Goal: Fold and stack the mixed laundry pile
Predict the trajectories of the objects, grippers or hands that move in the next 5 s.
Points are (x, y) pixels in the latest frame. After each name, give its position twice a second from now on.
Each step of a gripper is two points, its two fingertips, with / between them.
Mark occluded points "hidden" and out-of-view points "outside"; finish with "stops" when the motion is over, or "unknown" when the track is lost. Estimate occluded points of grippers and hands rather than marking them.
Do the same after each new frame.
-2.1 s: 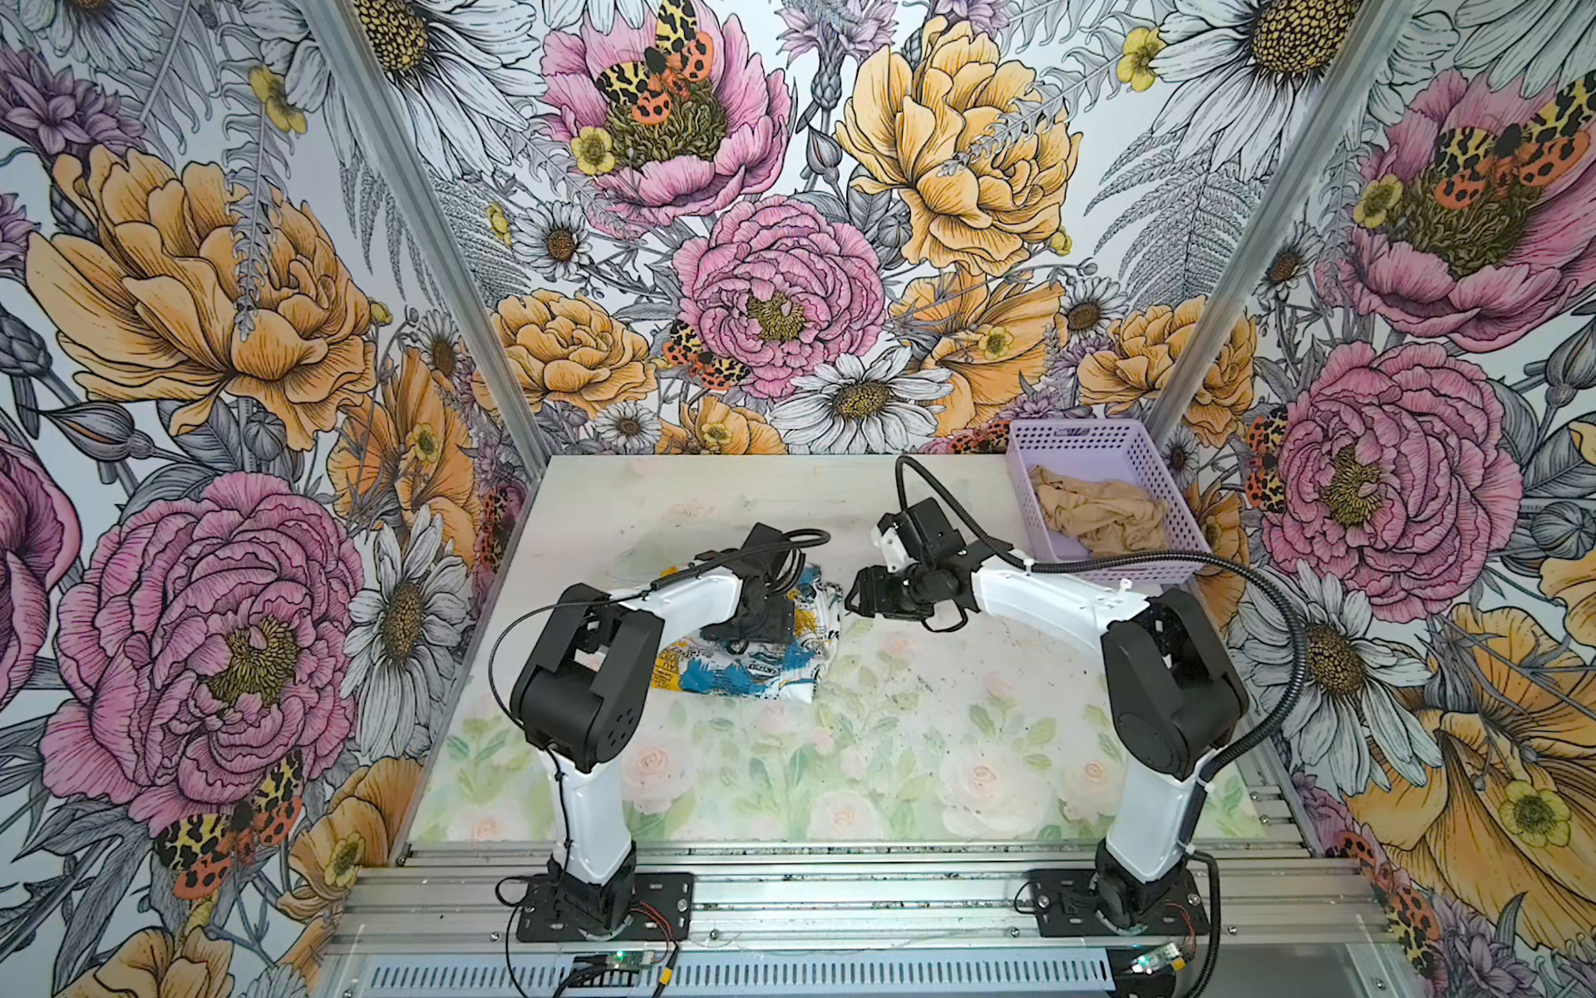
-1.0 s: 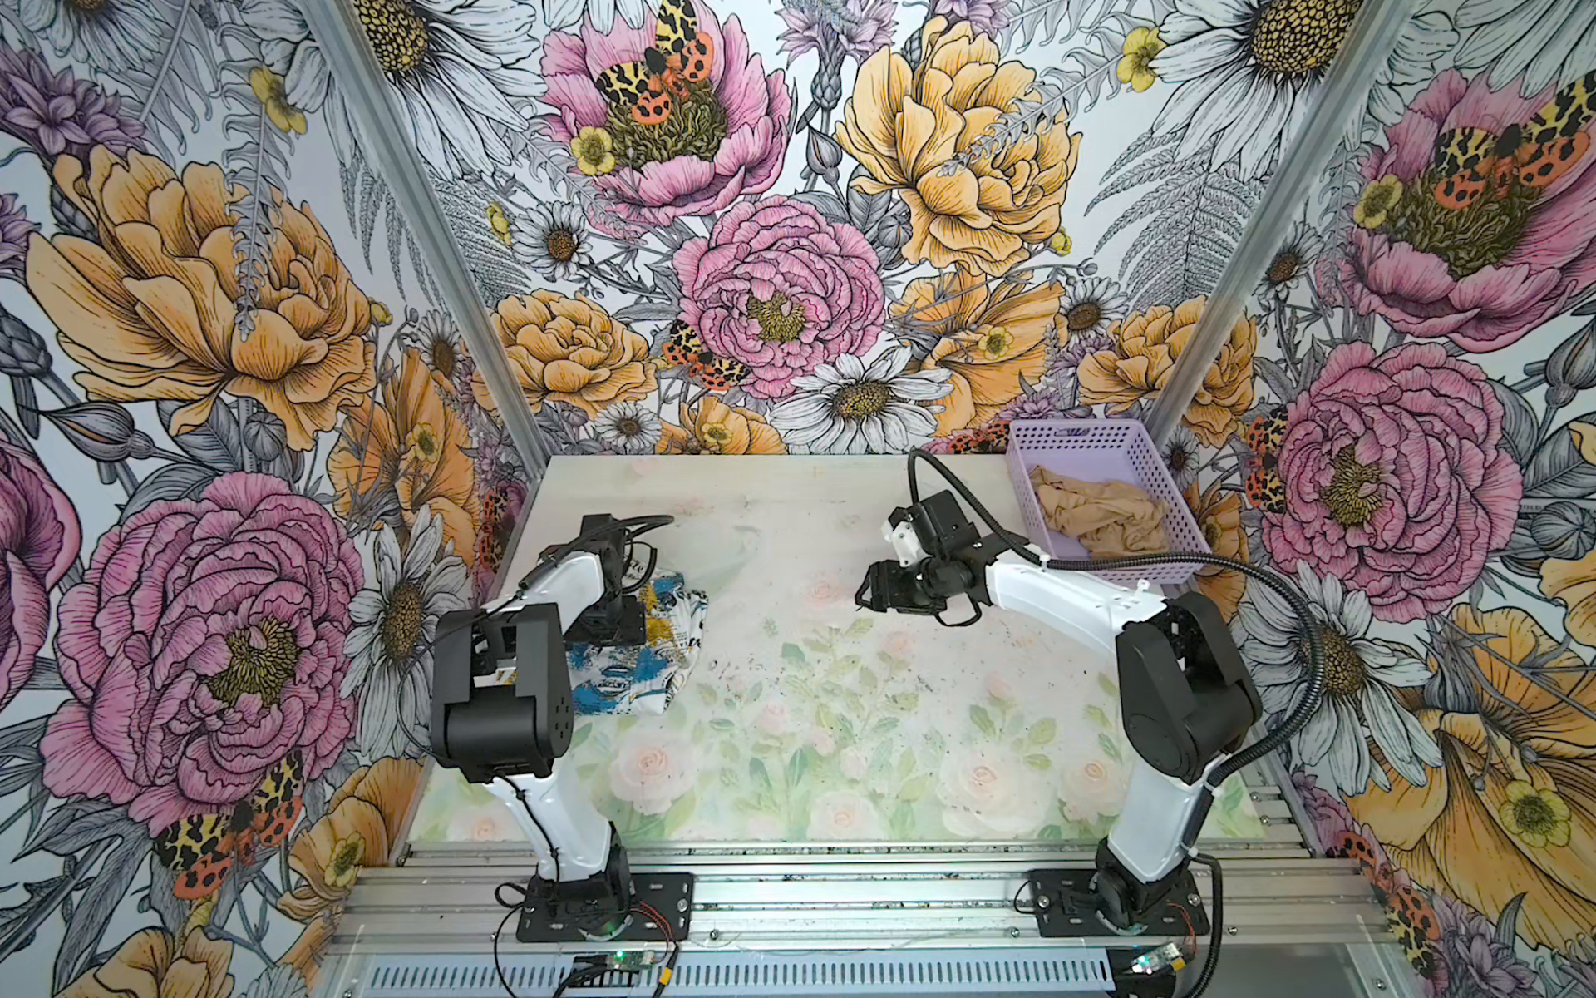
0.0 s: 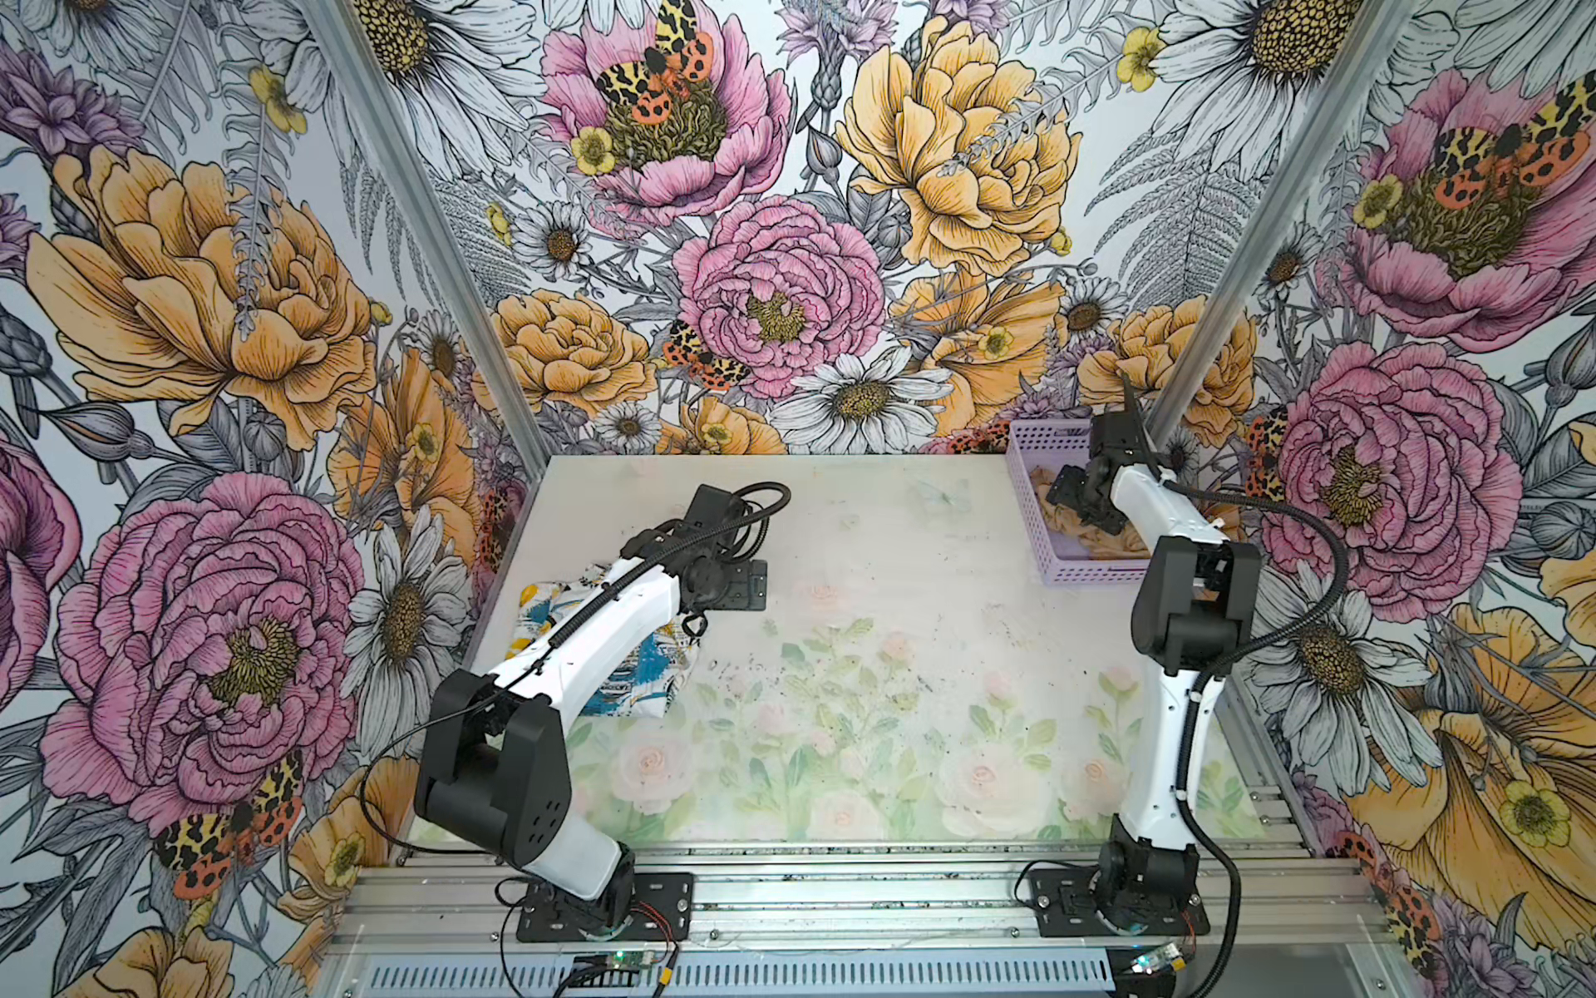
tan printed T-shirt: (1100, 516) (1100, 506) (1069, 455) (934, 482) (859, 621) (868, 636) (868, 636) (868, 636) (862, 633) (856, 601) (850, 561)
left gripper: (751, 594)/(743, 601) (755, 591)/(748, 598) (751, 586)/(744, 593) (733, 584)/(726, 591) (721, 588)/(714, 598) (844, 628)/(839, 653) (840, 627)/(835, 650) (840, 634)/(835, 645) (820, 598)/(815, 605) (795, 542)/(792, 549) (771, 484)/(769, 492)
right gripper: (1055, 484)/(1050, 504) (1061, 490)/(1061, 497) (1068, 396)/(1068, 404) (950, 415)/(951, 422) (910, 555)/(912, 565) (954, 579)/(954, 599) (957, 579)/(957, 599) (952, 579)/(954, 599) (919, 593)/(922, 606) (911, 562)/(914, 572) (916, 512)/(919, 521)

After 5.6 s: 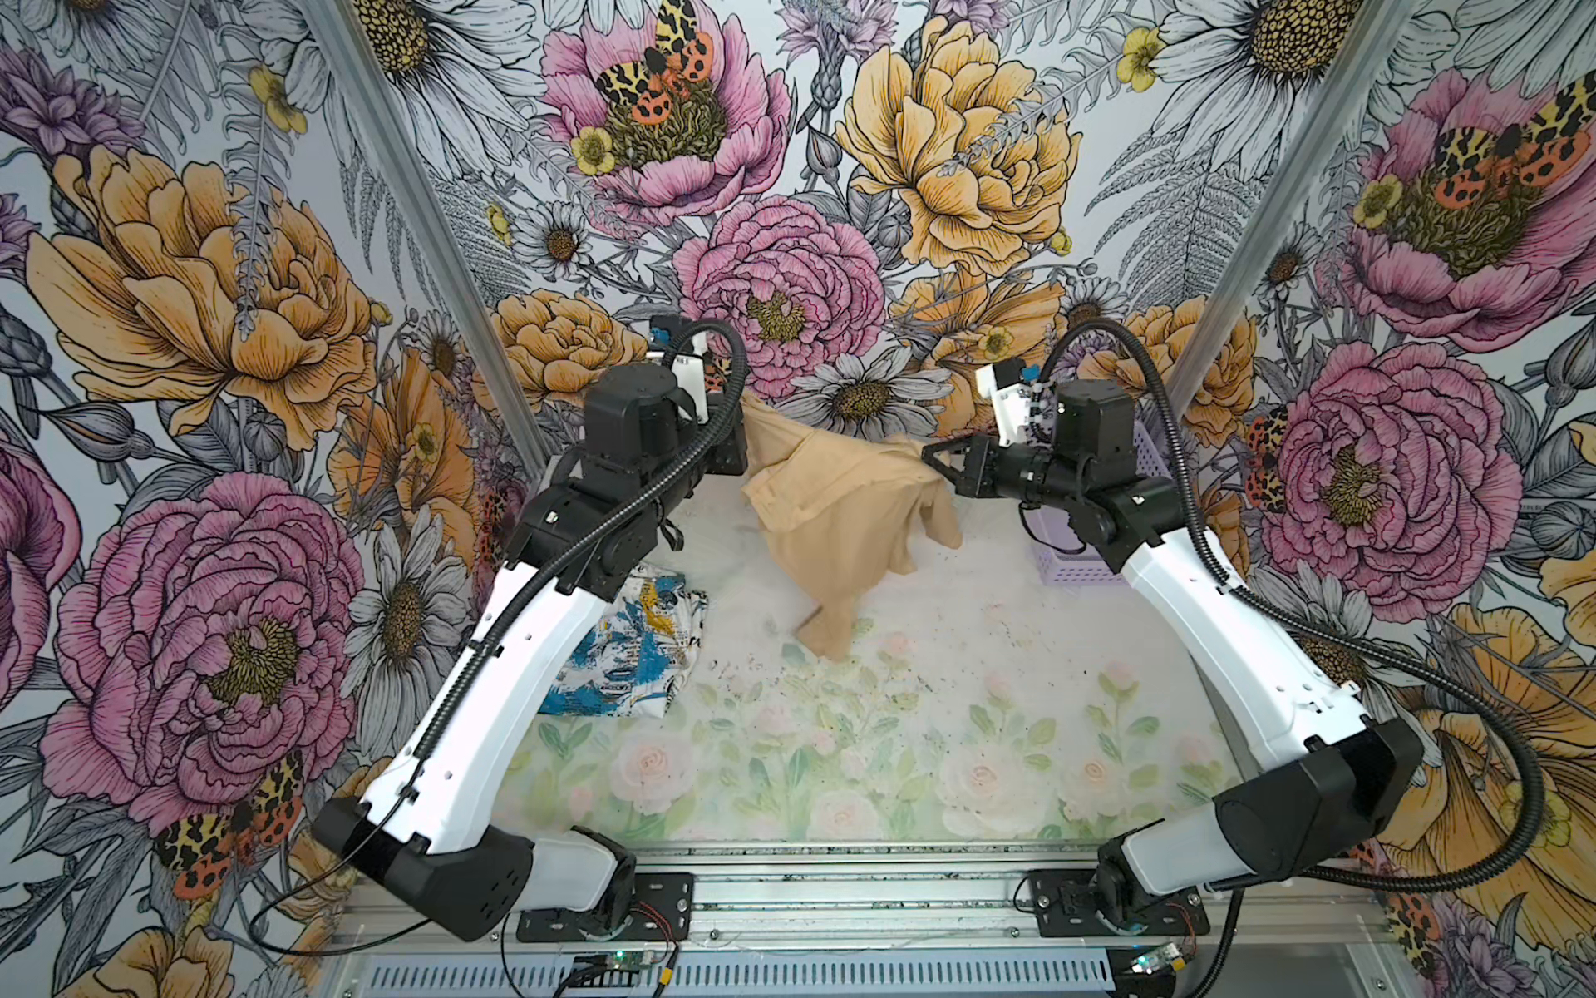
tan printed T-shirt: (843, 509) (923, 484) (931, 495) (888, 555) (843, 614) (845, 614) (835, 633) (830, 647) (840, 632) (872, 558) (879, 544)
left gripper: (741, 412)/(741, 419) (799, 371)/(799, 378) (834, 374)/(834, 382) (802, 444)/(801, 451) (756, 514)/(753, 521) (756, 516)/(753, 523) (745, 516)/(743, 524) (739, 516)/(737, 524) (737, 509)/(735, 517) (715, 480)/(715, 488) (697, 482)/(696, 490)
right gripper: (923, 449)/(925, 457) (969, 424)/(971, 432) (966, 459)/(969, 467) (933, 554)/(935, 564) (930, 629)/(930, 644) (930, 597)/(932, 608) (900, 612)/(903, 622) (898, 615)/(900, 624) (936, 576)/(936, 584) (1001, 497)/(1003, 504) (1044, 460)/(1046, 468)

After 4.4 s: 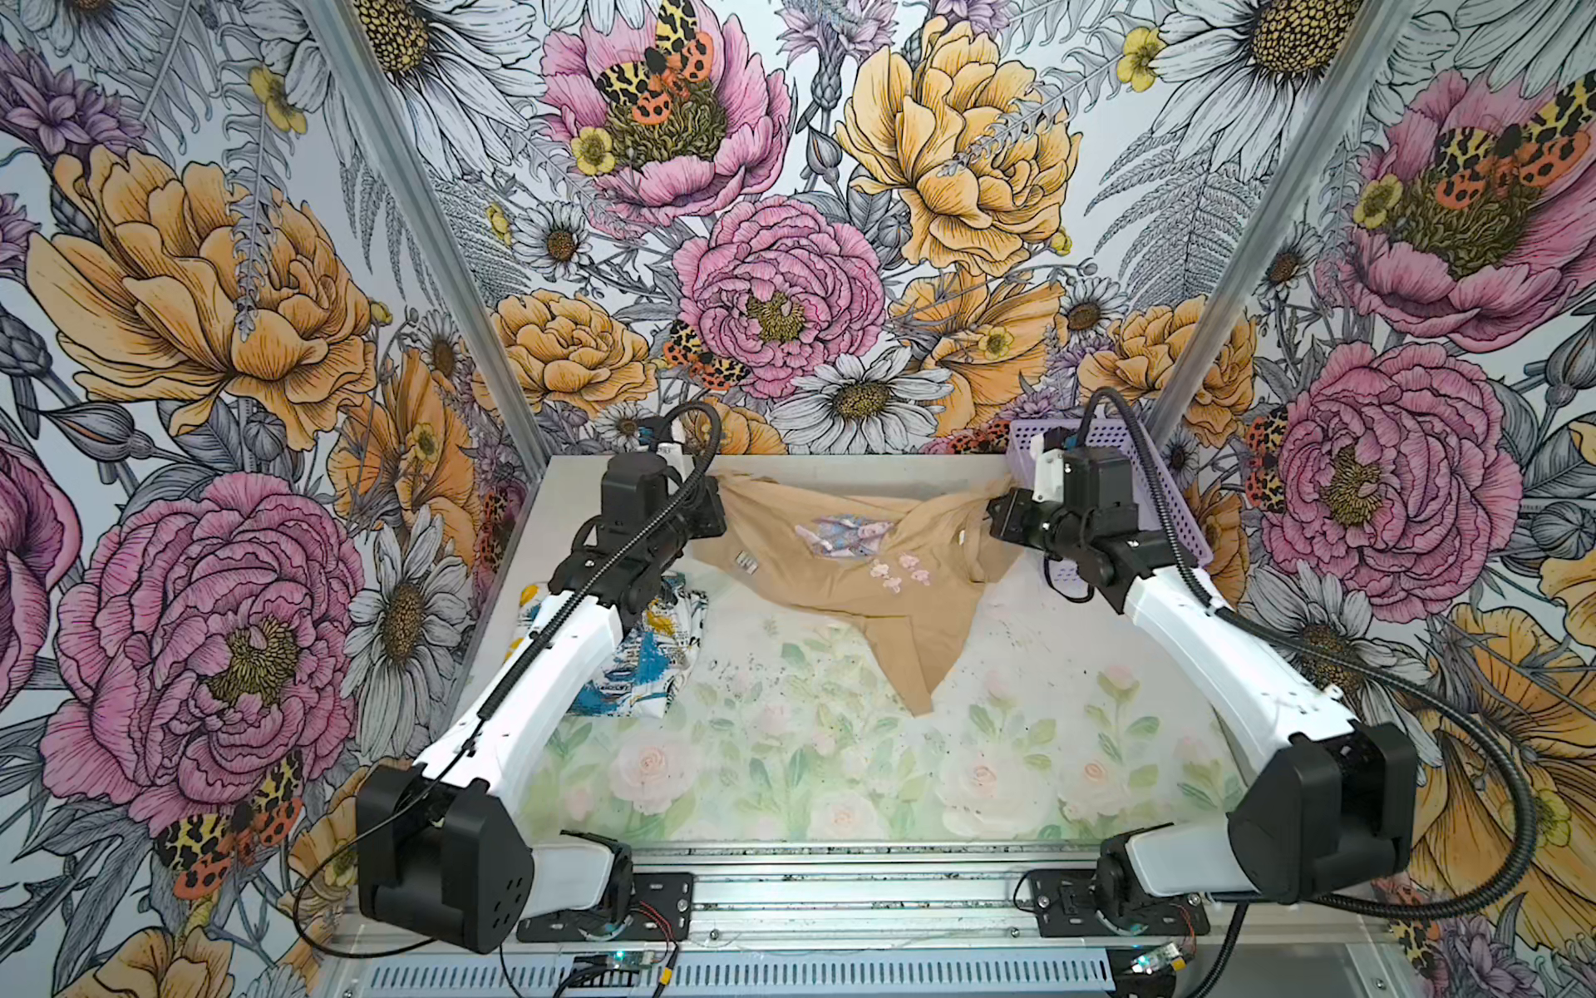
tan printed T-shirt: (870, 564) (878, 536) (882, 574) (885, 604) (885, 604) (885, 604) (885, 604) (882, 604) (880, 604) (880, 604) (883, 590)
left gripper: (721, 482)/(721, 489) (691, 474)/(691, 482) (721, 514)/(719, 522) (746, 560)/(741, 570) (746, 625)/(740, 645) (747, 669)/(740, 690) (751, 671)/(746, 683) (742, 670)/(737, 678) (736, 666)/(731, 674) (736, 666)/(731, 673) (735, 631)/(731, 638)
right gripper: (988, 506)/(990, 514) (1052, 457)/(1055, 464) (1011, 475)/(1013, 482) (980, 499)/(984, 509) (991, 553)/(999, 571) (993, 603)/(1005, 620) (999, 623)/(1011, 639) (1018, 687)/(1028, 703) (1021, 713)/(1028, 722) (1017, 717)/(1022, 725) (1028, 668)/(1033, 676)

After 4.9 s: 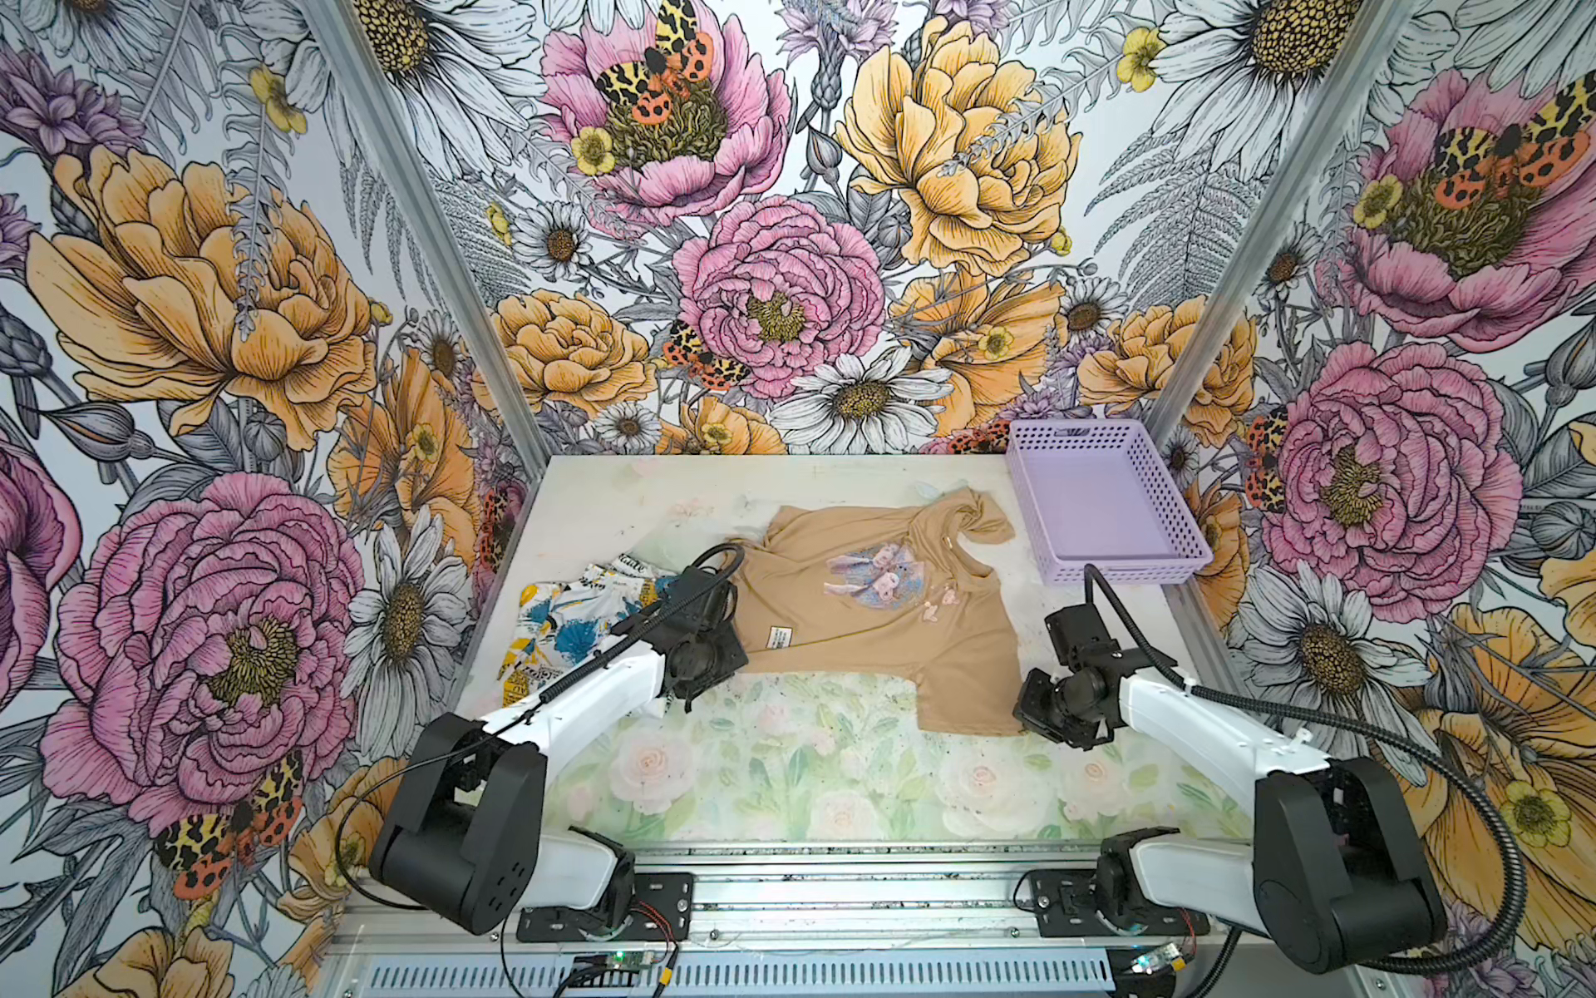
tan printed T-shirt: (880, 604) (893, 536) (900, 485) (892, 451) (897, 370) (886, 427) (860, 554) (870, 586) (878, 634) stops
left gripper: (736, 664)/(731, 671) (733, 501)/(733, 509) (698, 362)/(698, 370) (697, 302)/(697, 310) (697, 275)/(697, 283) (703, 412)/(701, 420) (723, 586)/(721, 594) (726, 659)/(723, 666) (723, 714)/(721, 721) (723, 718)/(721, 726) (726, 681)/(724, 689)
right gripper: (1015, 711)/(1020, 719) (1080, 499)/(1082, 506) (1183, 314)/(1182, 323) (1169, 240)/(1167, 248) (1173, 199)/(1170, 207) (1117, 362)/(1118, 370) (1055, 579)/(1057, 586) (1095, 676)/(1097, 684) (1125, 753)/(1127, 761) (1104, 731)/(1104, 738) (1066, 669)/(1069, 677)

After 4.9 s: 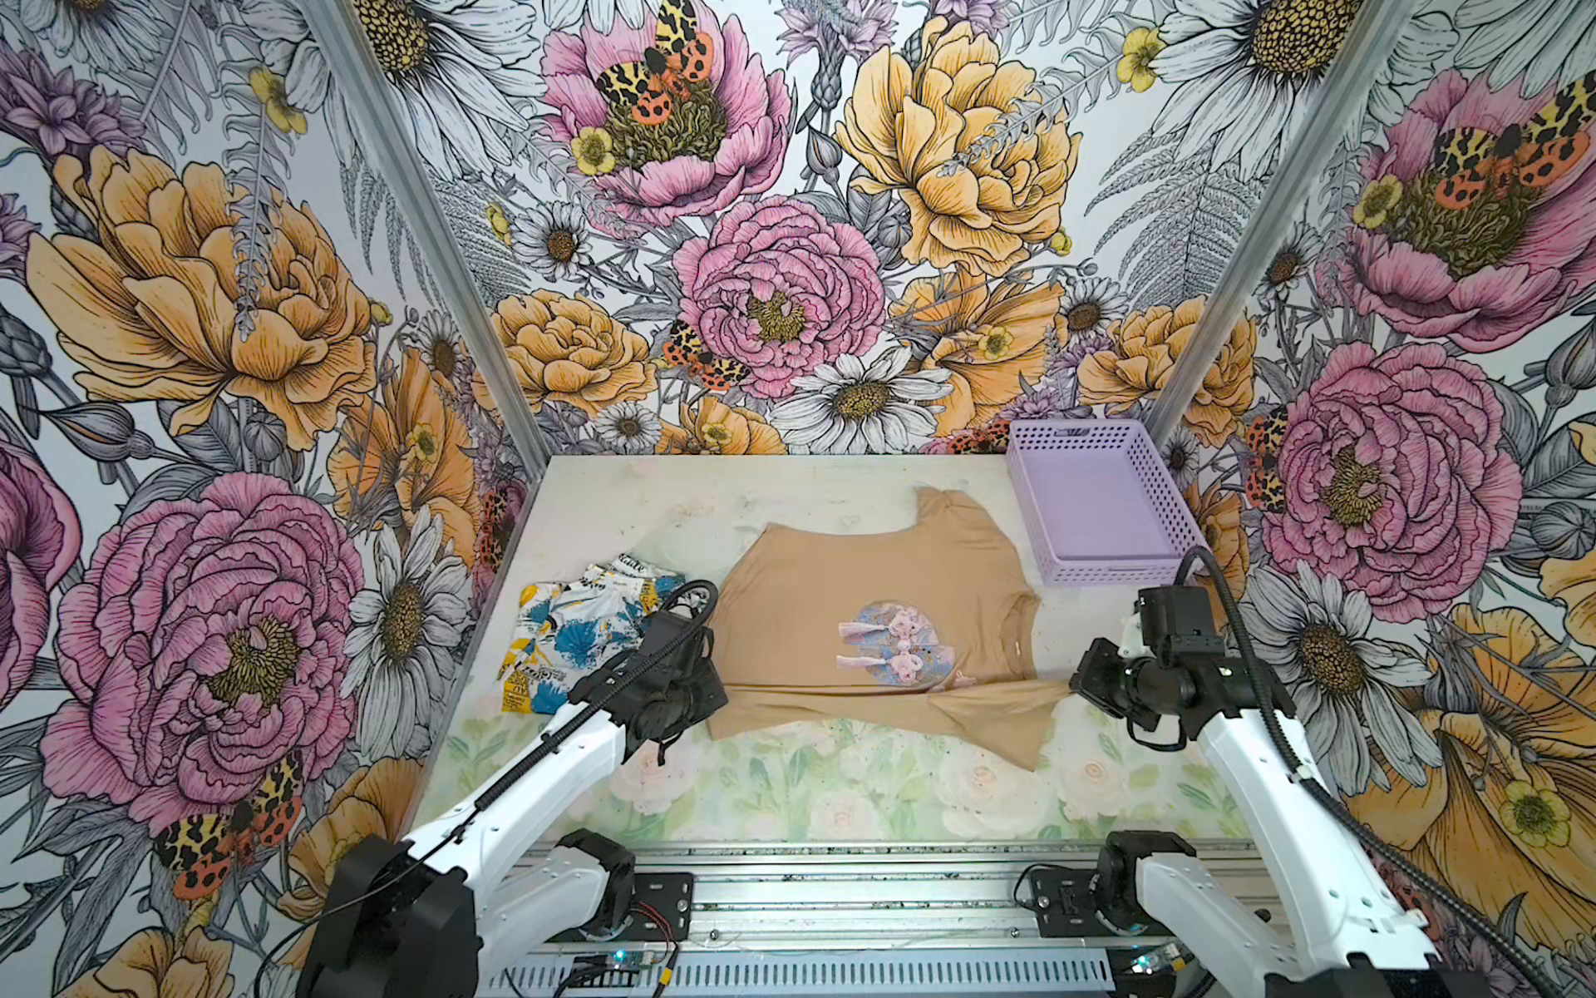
left gripper: (723, 686)/(721, 694) (738, 661)/(736, 669) (736, 661)/(734, 669) (736, 661)/(733, 669) (736, 660)/(733, 667) (736, 658)/(733, 666) (736, 654)/(734, 663) (741, 644)/(736, 661) (748, 649)/(741, 666) (743, 656)/(736, 674) (746, 672)/(737, 691)
right gripper: (1070, 679)/(1072, 686) (1052, 631)/(1055, 639) (1036, 617)/(1039, 624) (1025, 605)/(1028, 613) (1018, 597)/(1020, 604) (1011, 588)/(1013, 595) (998, 590)/(1001, 598) (965, 619)/(970, 629) (943, 634)/(948, 641) (928, 599)/(933, 606) (957, 624)/(965, 634)

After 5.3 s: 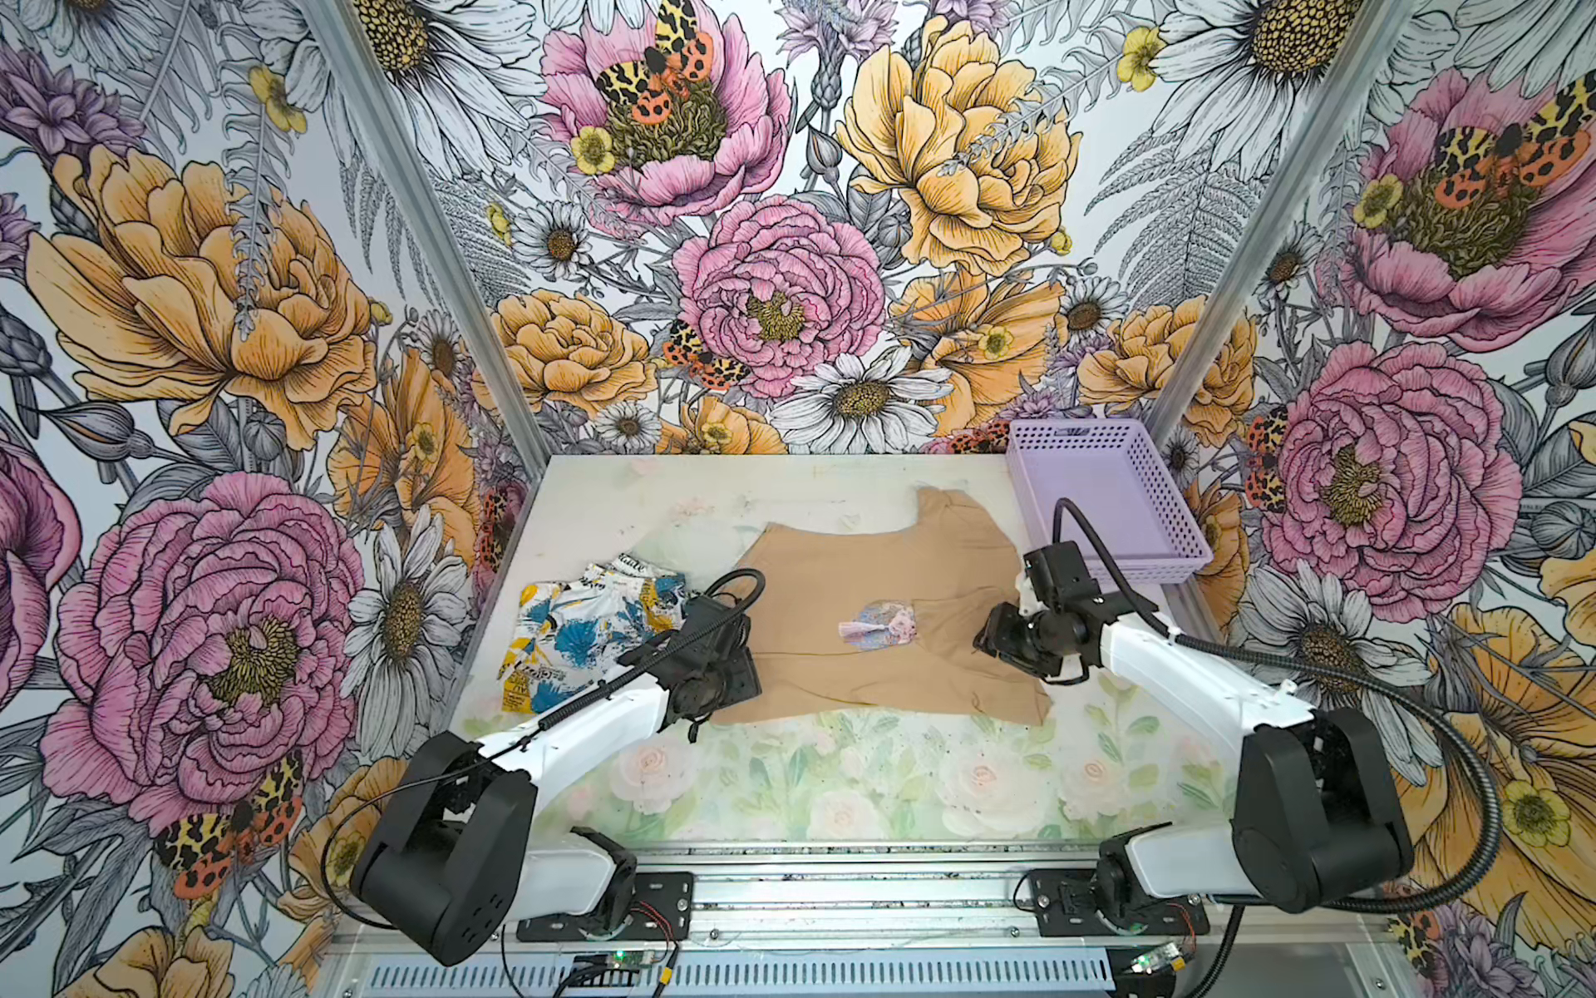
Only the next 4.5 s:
tan printed T-shirt: (878, 619) (878, 619) (879, 619) (880, 619) (880, 619) (880, 619) (880, 619) (880, 622) (881, 643) (883, 676)
left gripper: (748, 681)/(738, 701) (743, 701)/(733, 721) (746, 706)/(738, 715) (747, 706)/(739, 714) (758, 674)/(747, 683) (782, 591)/(764, 603) (790, 547)/(776, 554) (786, 571)/(776, 576) (782, 598)/(772, 603) (781, 619)/(771, 624)
right gripper: (975, 639)/(985, 651) (1013, 694)/(1022, 709) (1026, 689)/(1031, 696) (1029, 679)/(1034, 687) (1015, 648)/(1021, 657) (971, 579)/(981, 591) (954, 549)/(961, 559) (950, 565)/(955, 572) (952, 587)/(957, 594) (955, 609)/(960, 616)

